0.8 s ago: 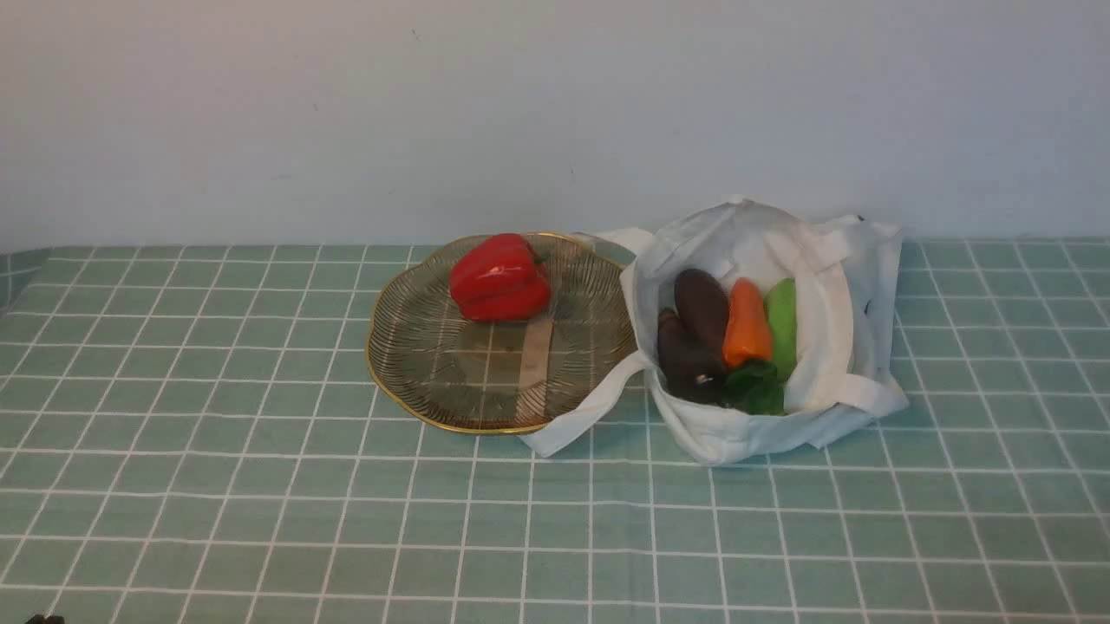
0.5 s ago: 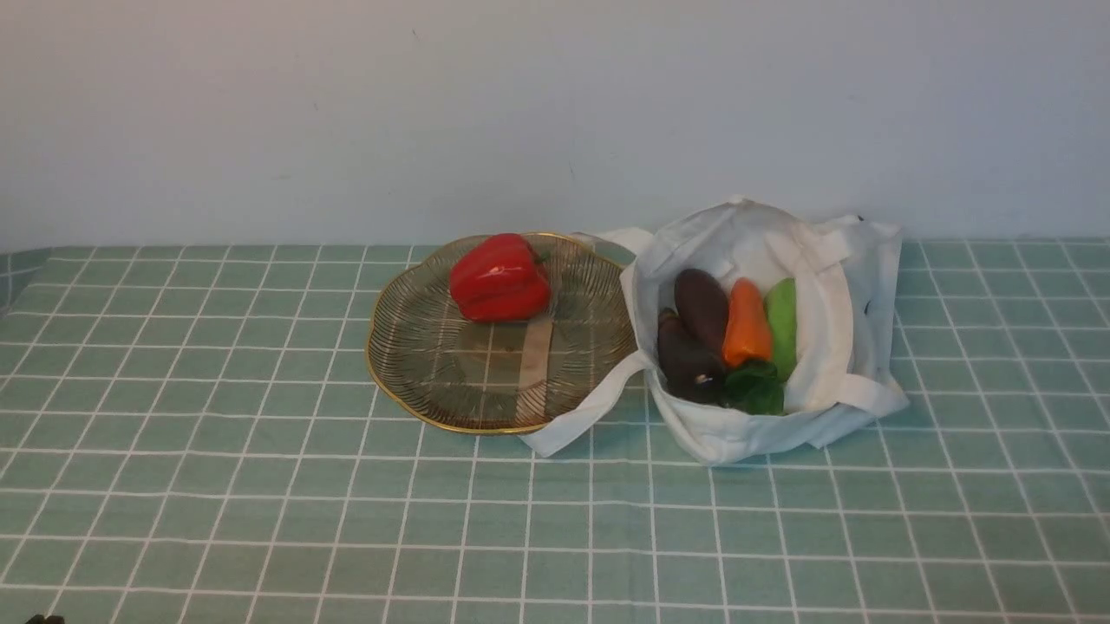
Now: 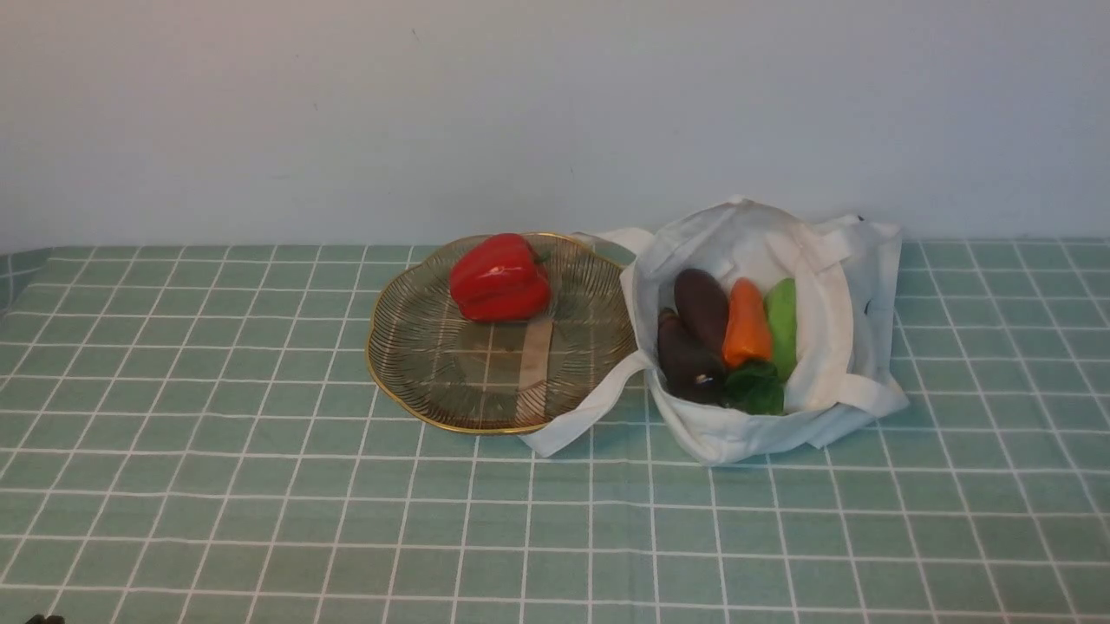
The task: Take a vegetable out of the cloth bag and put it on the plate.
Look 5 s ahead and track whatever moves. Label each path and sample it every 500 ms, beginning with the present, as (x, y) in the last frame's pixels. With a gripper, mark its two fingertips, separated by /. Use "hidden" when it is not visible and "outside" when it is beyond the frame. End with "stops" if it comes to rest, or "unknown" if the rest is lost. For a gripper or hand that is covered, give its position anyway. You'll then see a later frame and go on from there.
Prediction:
orange carrot with green leaves: (749, 345) (749, 345) (749, 345) (749, 345) (749, 345) (749, 345) (749, 345) (750, 344) (768, 338) (713, 306) (585, 286)
robot's right gripper: outside outside outside outside outside outside (891, 398)/(898, 398) (719, 314)/(772, 311) (714, 348)/(763, 346) (709, 268)/(755, 268) (533, 299)/(573, 290)

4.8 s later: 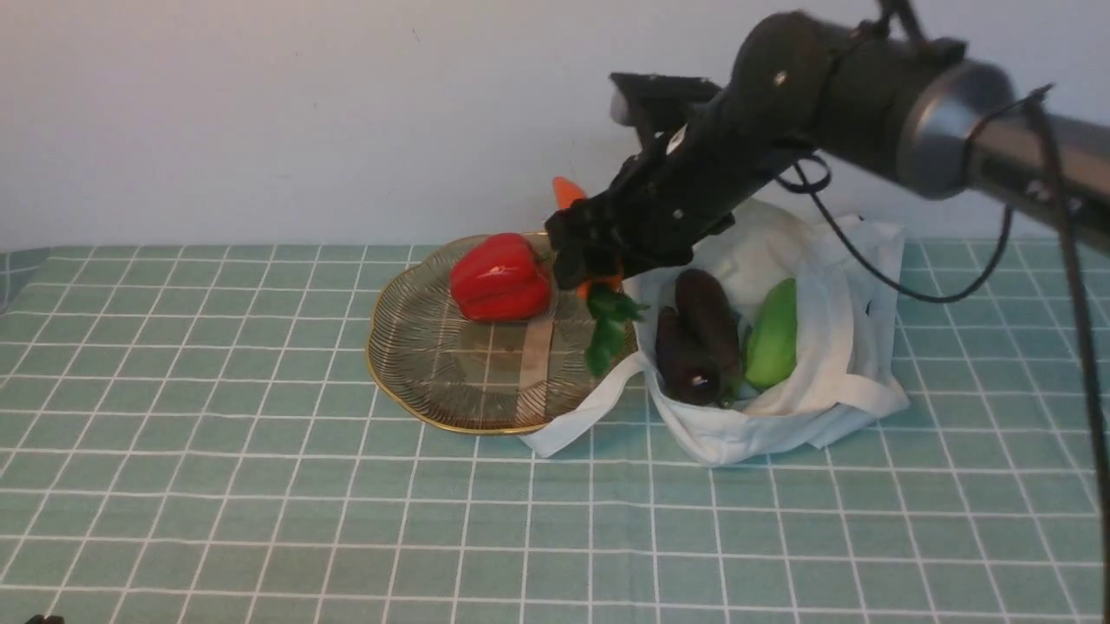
orange carrot with green leaves: (593, 272) (572, 307) (551, 341) stops
robot's right gripper: (562, 275)/(604, 270) (515, 297)/(574, 284) (584, 114)/(653, 85) outside outside outside outside outside outside stops

